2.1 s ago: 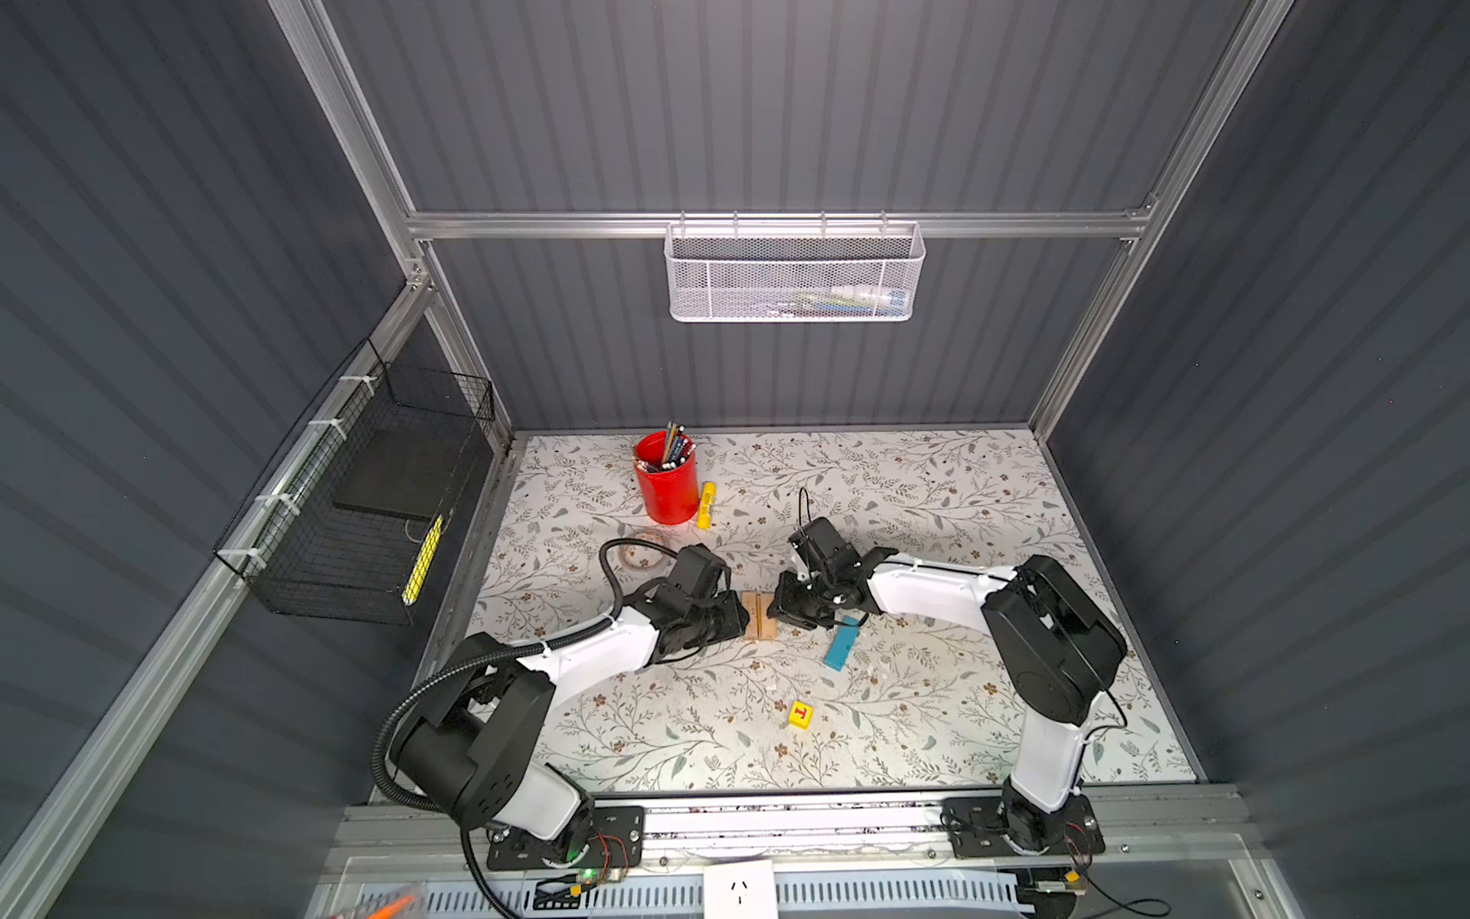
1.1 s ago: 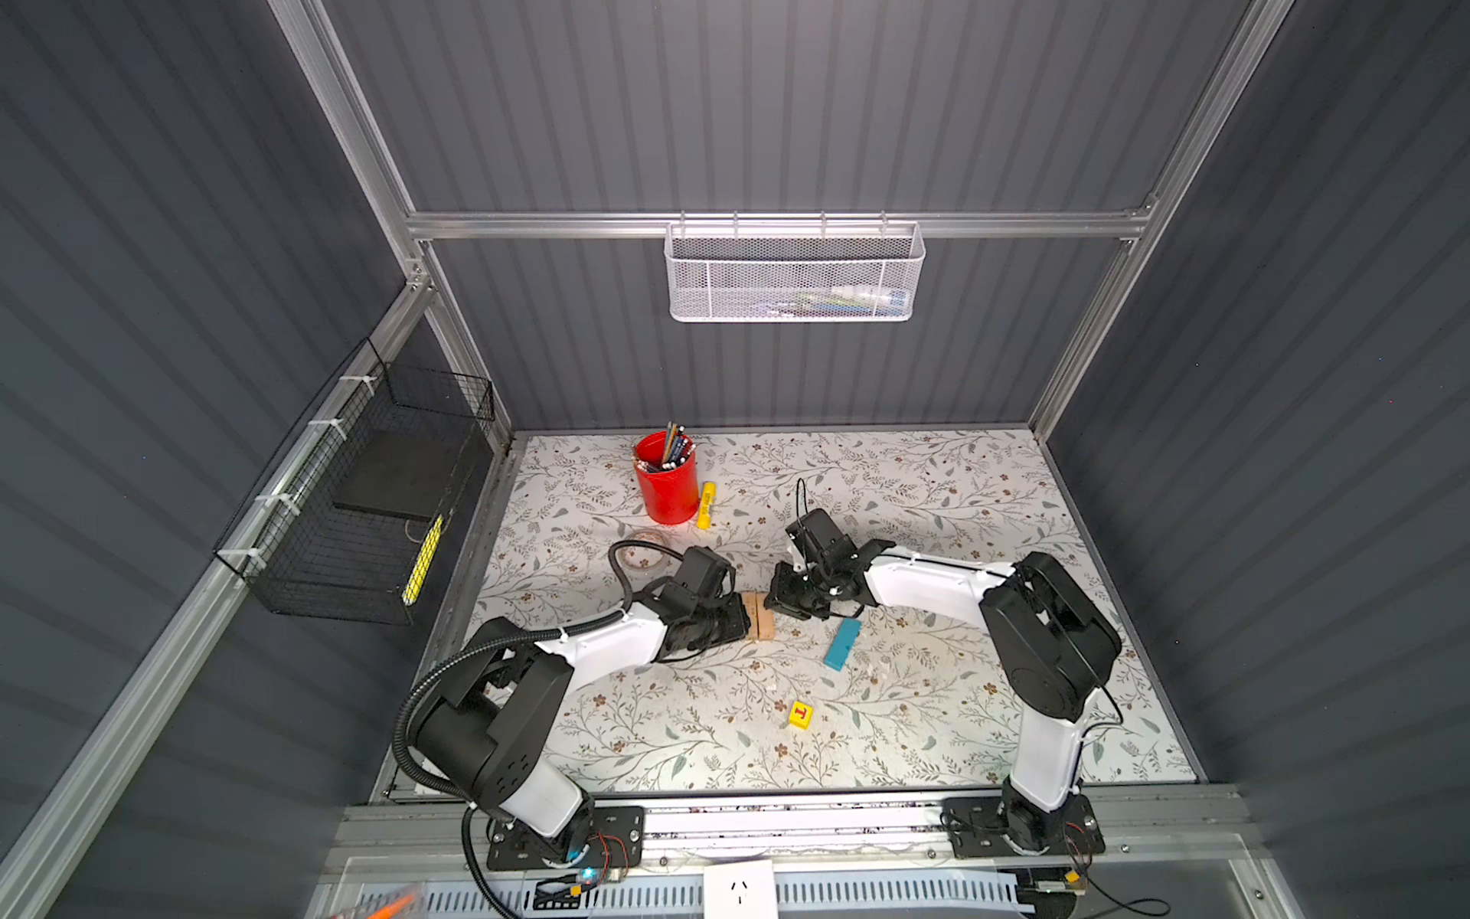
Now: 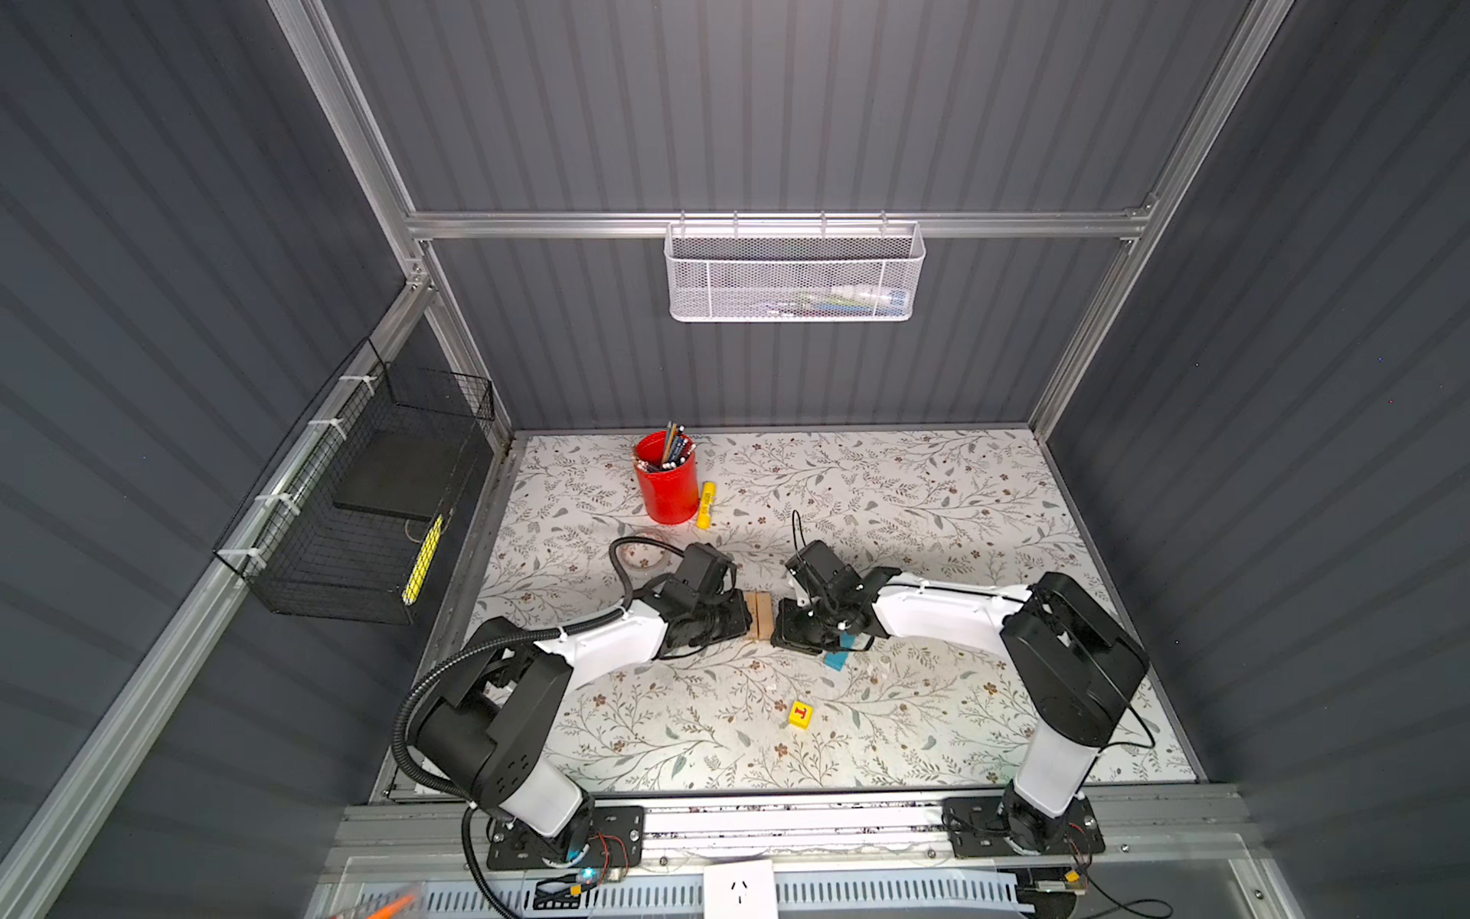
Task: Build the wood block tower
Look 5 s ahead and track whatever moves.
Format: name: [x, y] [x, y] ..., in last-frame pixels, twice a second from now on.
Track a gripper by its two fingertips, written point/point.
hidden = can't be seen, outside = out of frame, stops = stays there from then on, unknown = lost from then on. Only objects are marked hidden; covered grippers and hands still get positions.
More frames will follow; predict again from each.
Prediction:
teal rectangular block: [843, 643] [843, 643] [843, 643] [843, 643] [843, 643] [843, 643] [843, 643] [843, 643] [838, 636] [836, 613] [808, 584]
robot's left gripper: [740, 621]/[750, 618] [740, 621]/[750, 618] [739, 621]/[751, 617] [727, 608]/[745, 603] [705, 610]/[730, 605] [702, 607]/[730, 606] [700, 605]/[730, 606] [697, 603]/[727, 605] [697, 605]/[727, 607] [690, 596]/[721, 595] [676, 593]/[707, 588]
robot's right gripper: [771, 642]/[781, 644] [766, 637]/[776, 639] [769, 629]/[779, 631] [788, 614]/[805, 616] [818, 631]/[852, 633] [825, 648]/[871, 661] [825, 643]/[863, 656] [826, 640]/[852, 649] [829, 640]/[847, 644] [826, 611]/[845, 613] [795, 579]/[813, 580]

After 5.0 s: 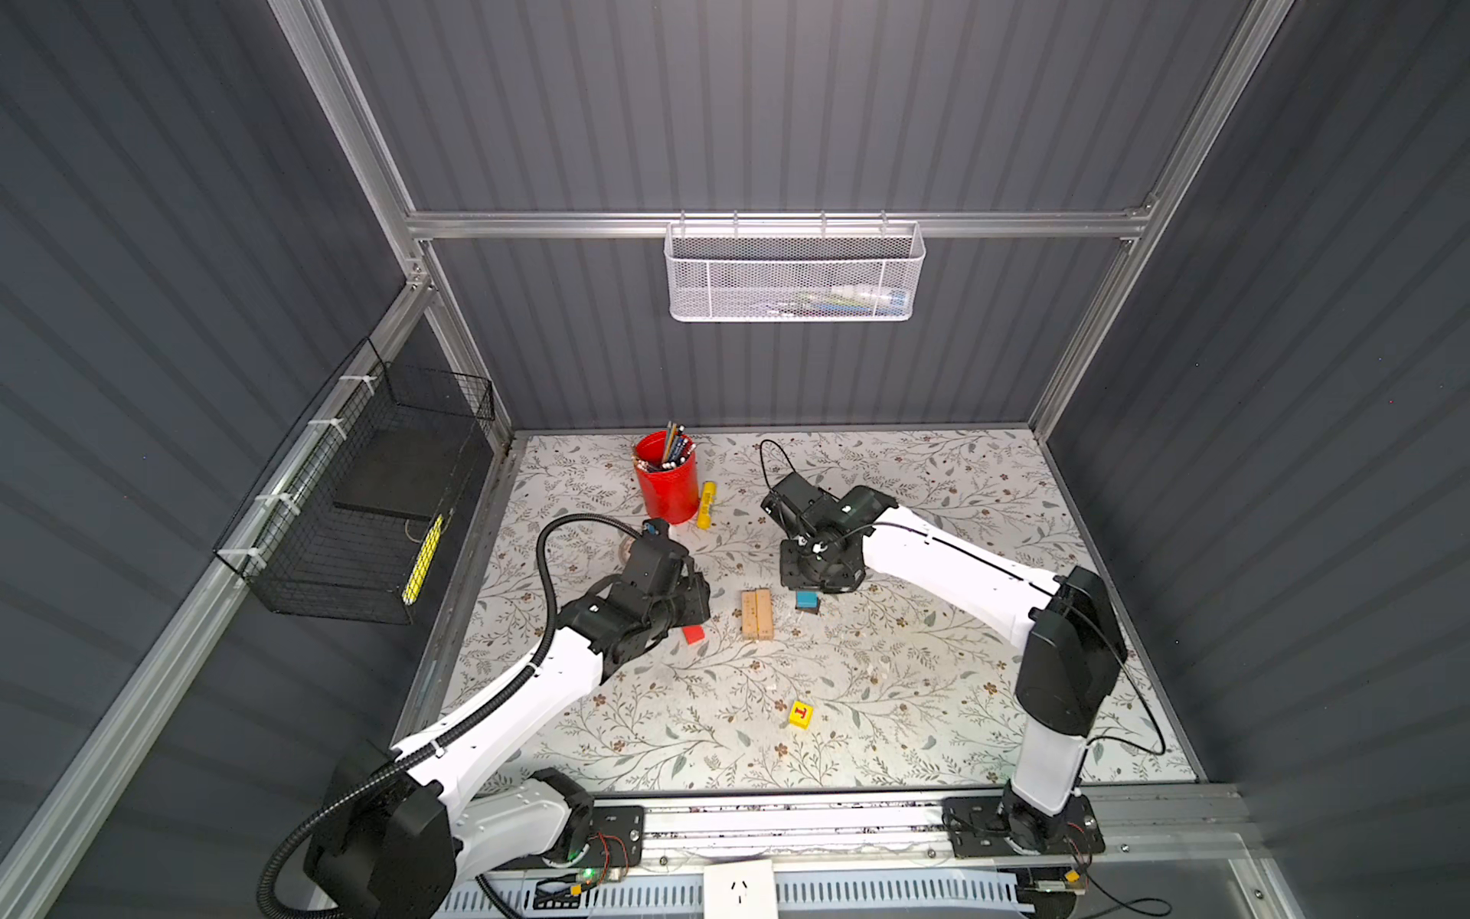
teal rectangular block: [808, 584] [774, 573] [756, 592] [756, 600] stops
robot's right gripper: [795, 579]/[813, 580] [762, 568]/[780, 569] [745, 594]/[764, 594] [744, 601]/[762, 601] stops

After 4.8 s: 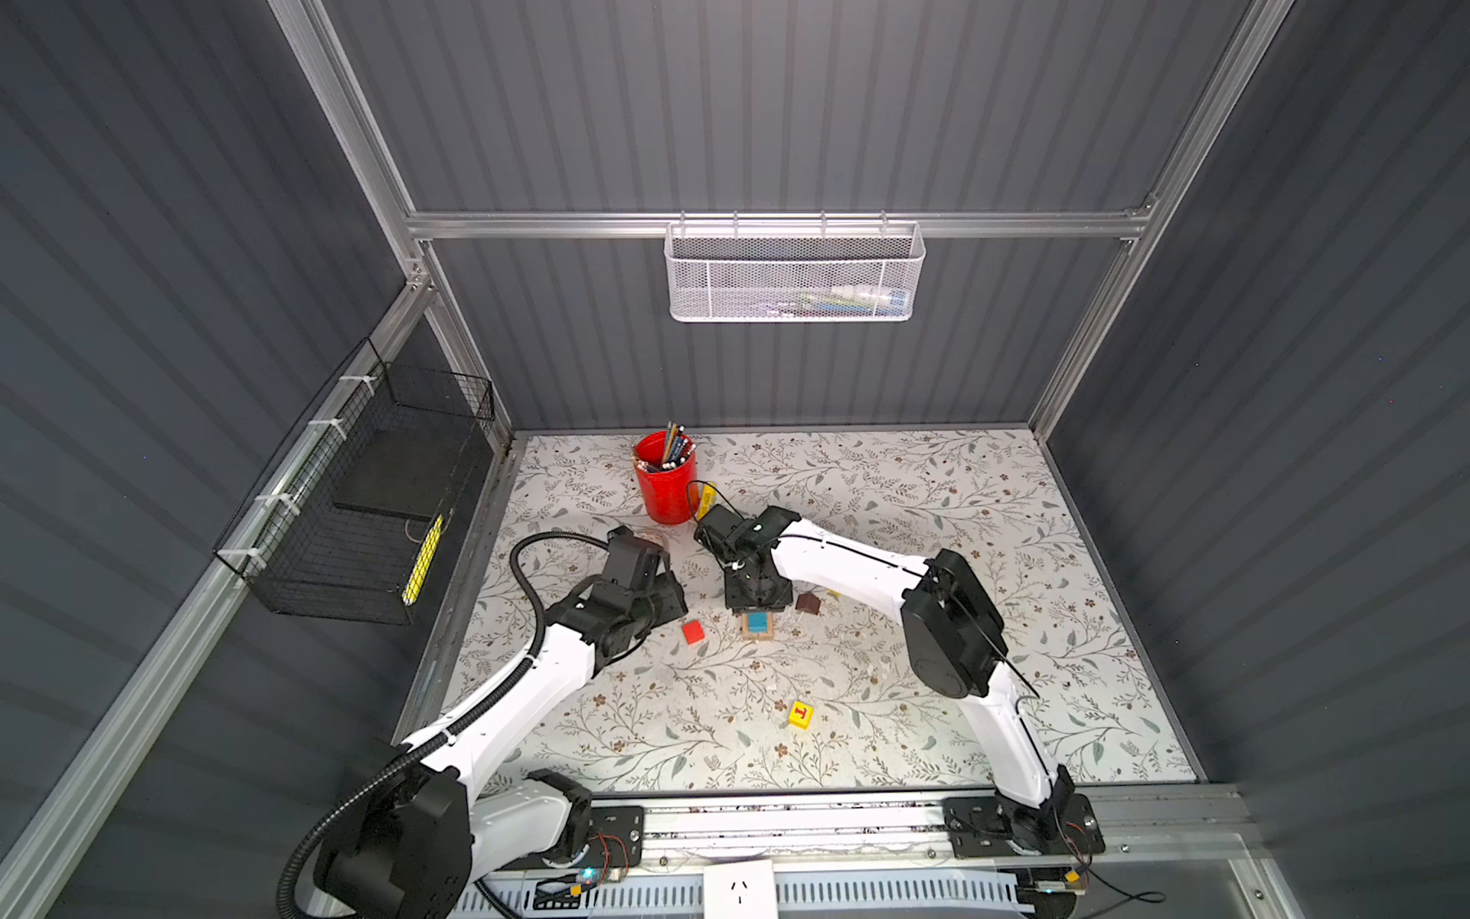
robot's left gripper: [652, 602]/[681, 590] [650, 604]/[679, 593] [648, 614]/[680, 602] [658, 632]/[692, 622] [653, 640]/[688, 629] [649, 639]/[685, 628] [648, 639]/[685, 627] [643, 640]/[681, 628] [646, 621]/[684, 611] [645, 606]/[684, 597] [637, 605]/[677, 596]
robot's right gripper: [744, 606]/[766, 605] [743, 601]/[772, 600] [772, 636]/[810, 622] [785, 726]/[818, 695] [795, 733]/[822, 703] [797, 714]/[818, 696] [798, 717]/[815, 705] [802, 700]/[818, 691] [785, 635]/[804, 632] [761, 603]/[779, 602] [750, 600]/[769, 600]

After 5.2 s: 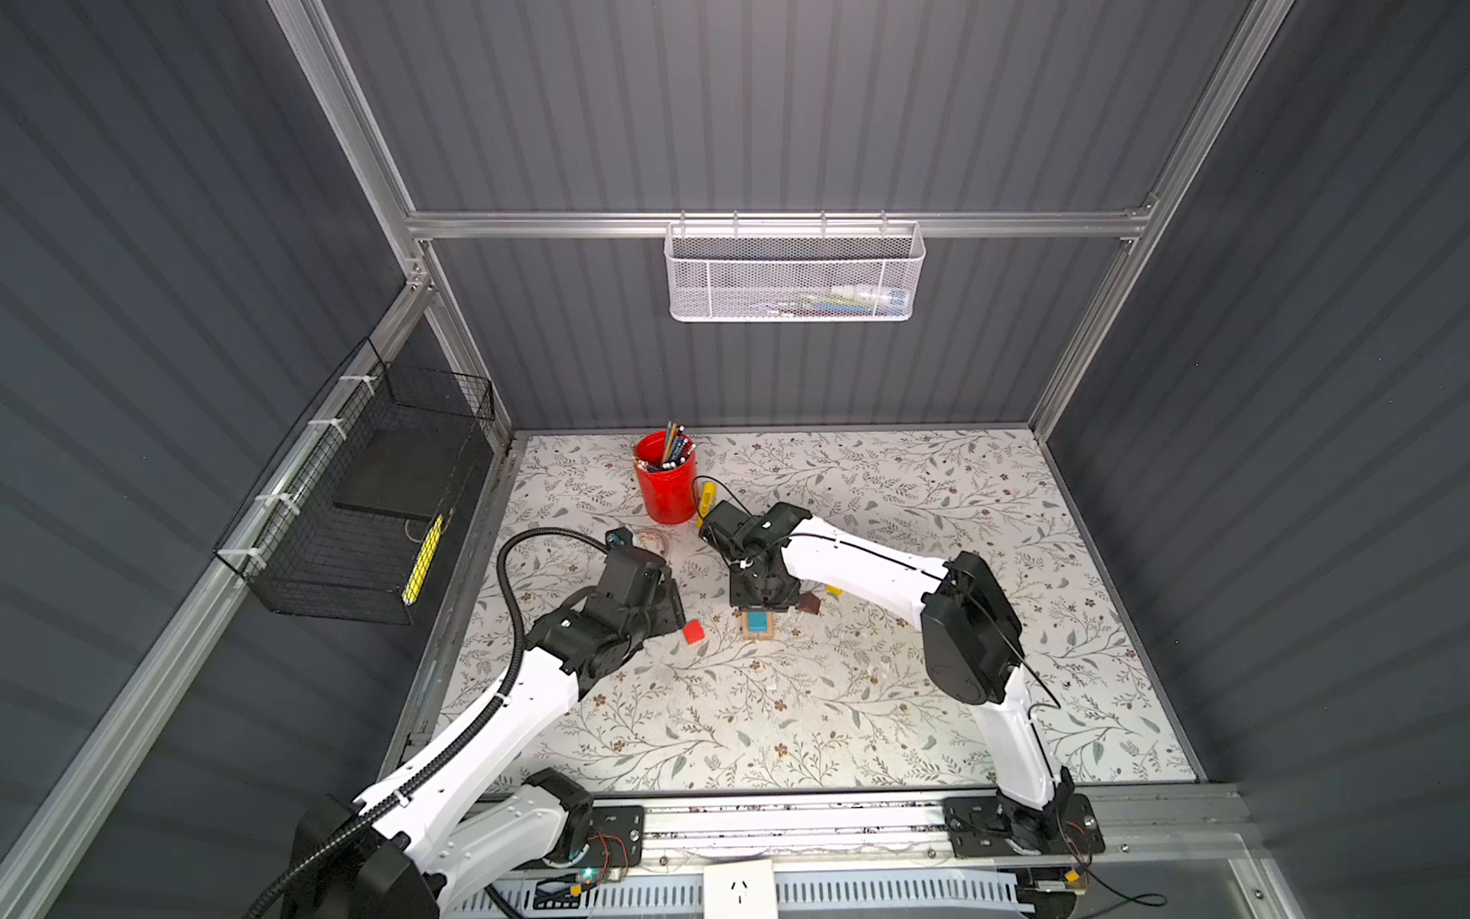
robot's left gripper: [636, 605]/[677, 596] [636, 605]/[677, 596] [636, 605]/[677, 596] [636, 605]/[677, 596] [636, 605]/[677, 596] [636, 605]/[677, 596] [636, 605]/[677, 596] [653, 603]/[693, 594] [685, 604]/[725, 597] [695, 599]/[740, 591] [690, 591]/[745, 582]
robot's right gripper: [751, 605]/[769, 605] [749, 609]/[767, 609] [744, 610]/[770, 610] [744, 607]/[770, 608] [744, 609]/[766, 609] [744, 608]/[766, 608] [741, 593]/[771, 594] [793, 582]/[833, 579] [820, 601]/[860, 590] [832, 603]/[869, 592] [826, 587]/[859, 578]

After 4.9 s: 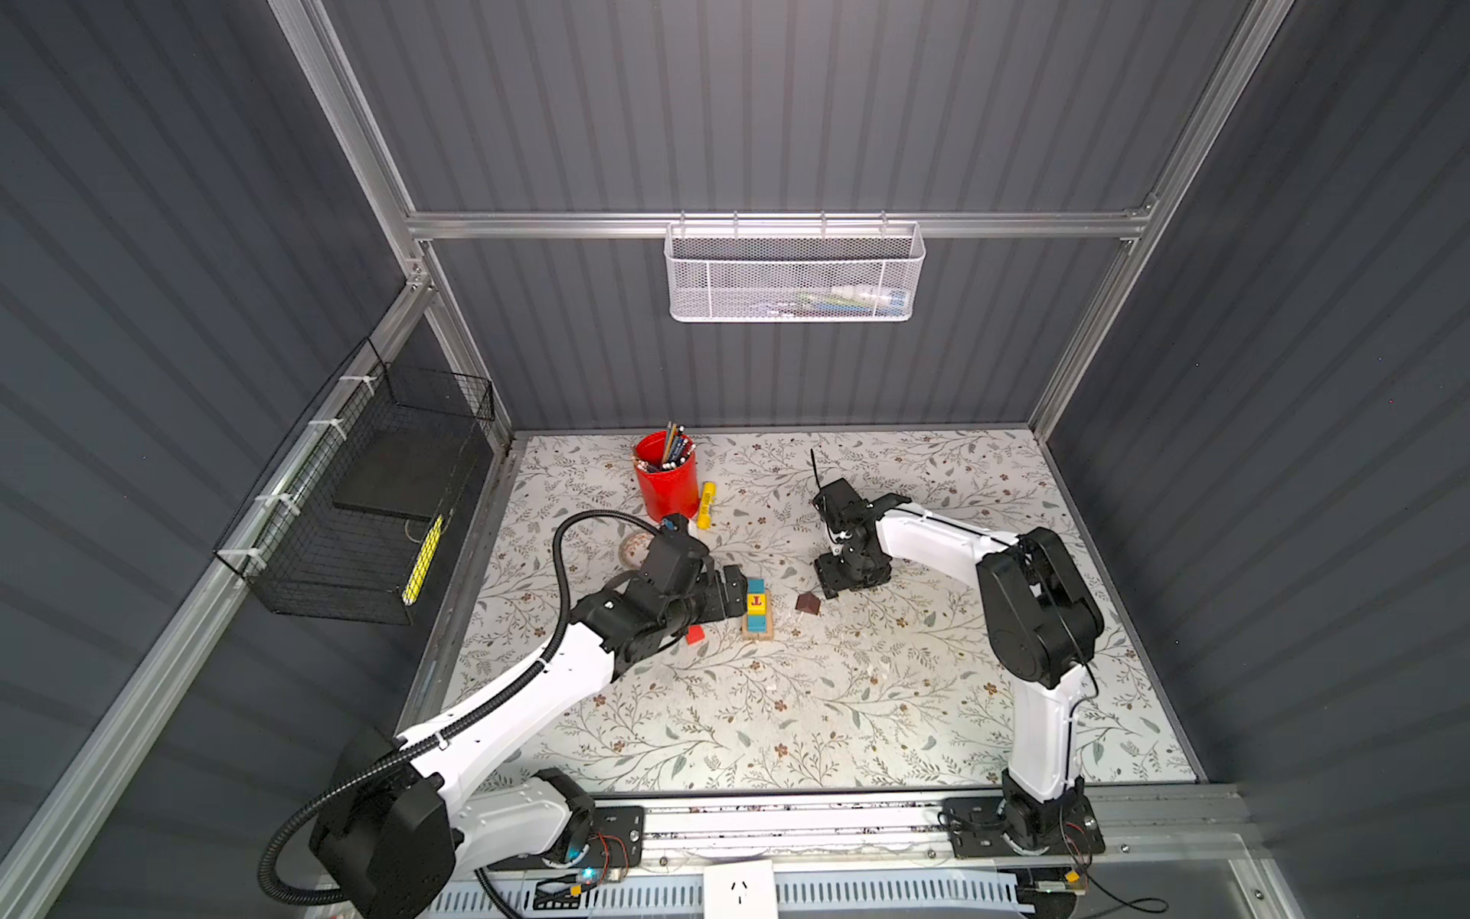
robot's left gripper: [691, 592]/[745, 583] [688, 590]/[744, 581] [686, 588]/[742, 579] [684, 589]/[741, 580] [675, 589]/[733, 580] [655, 600]/[714, 591] [632, 613]/[692, 601] [621, 619]/[682, 605] stops
robot's right gripper: [826, 591]/[860, 582] [837, 580]/[865, 574] [835, 588]/[858, 585] [839, 588]/[855, 586] [842, 577]/[859, 577] [808, 575]/[826, 576] [759, 576]/[777, 577] [747, 598]/[765, 599] stops

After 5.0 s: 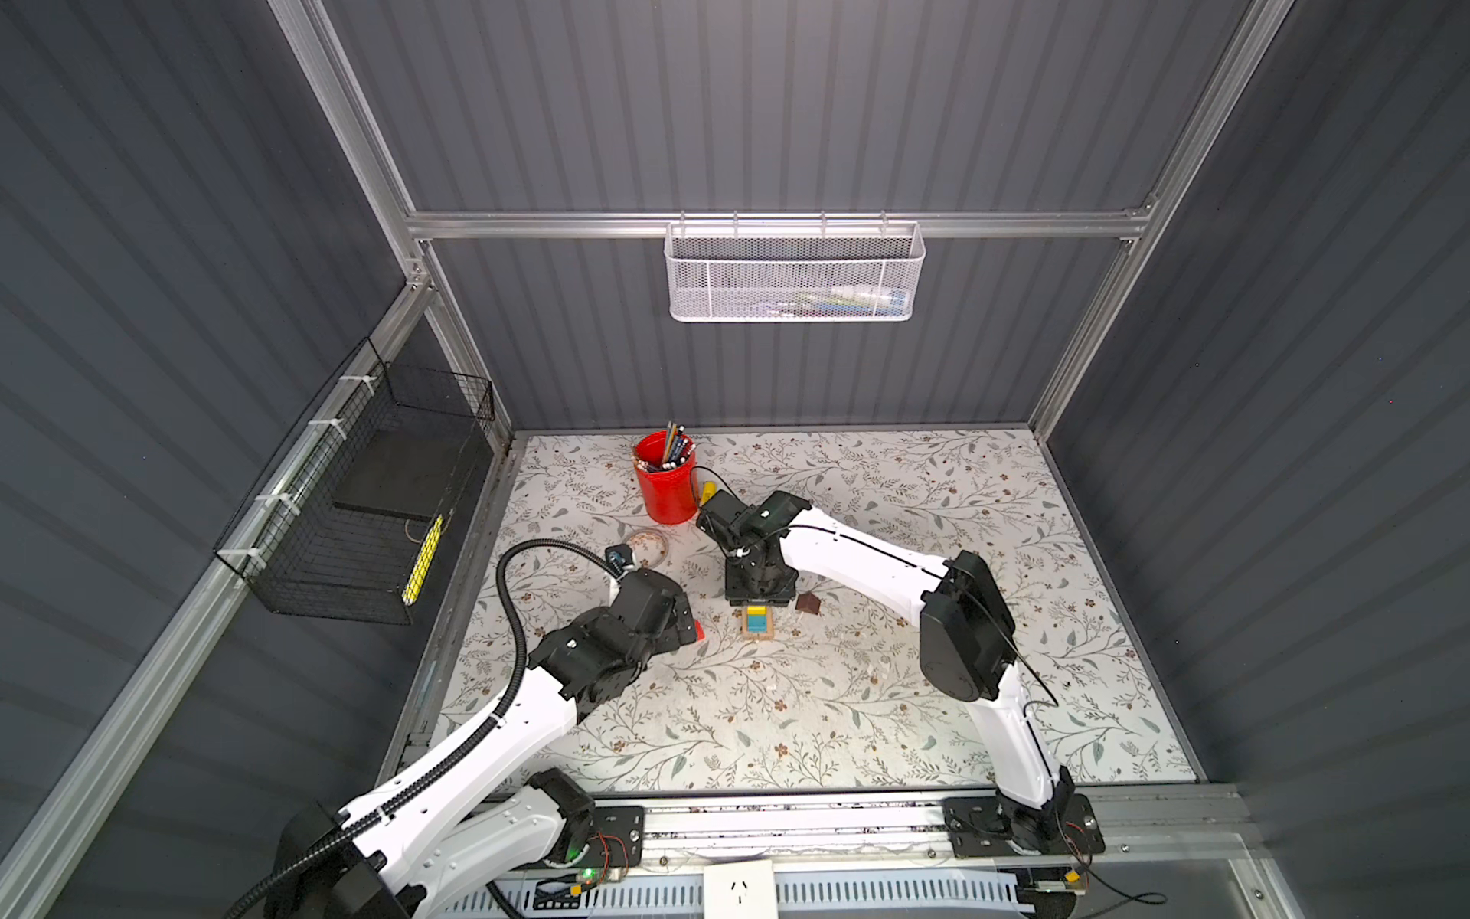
robot's left gripper: [621, 621]/[682, 607] [621, 621]/[682, 607] [621, 621]/[682, 607] [621, 621]/[682, 607] [627, 619]/[688, 605] [665, 626]/[718, 614] [681, 640]/[719, 630] [681, 636]/[709, 626] [684, 638]/[705, 629] [686, 639]/[701, 632] [689, 614]/[705, 609]
robot's right gripper: [740, 602]/[767, 603] [742, 608]/[766, 608] [745, 608]/[765, 607] [741, 607]/[768, 607] [745, 588]/[790, 588] [788, 587]/[845, 583] [801, 588]/[852, 583] stops

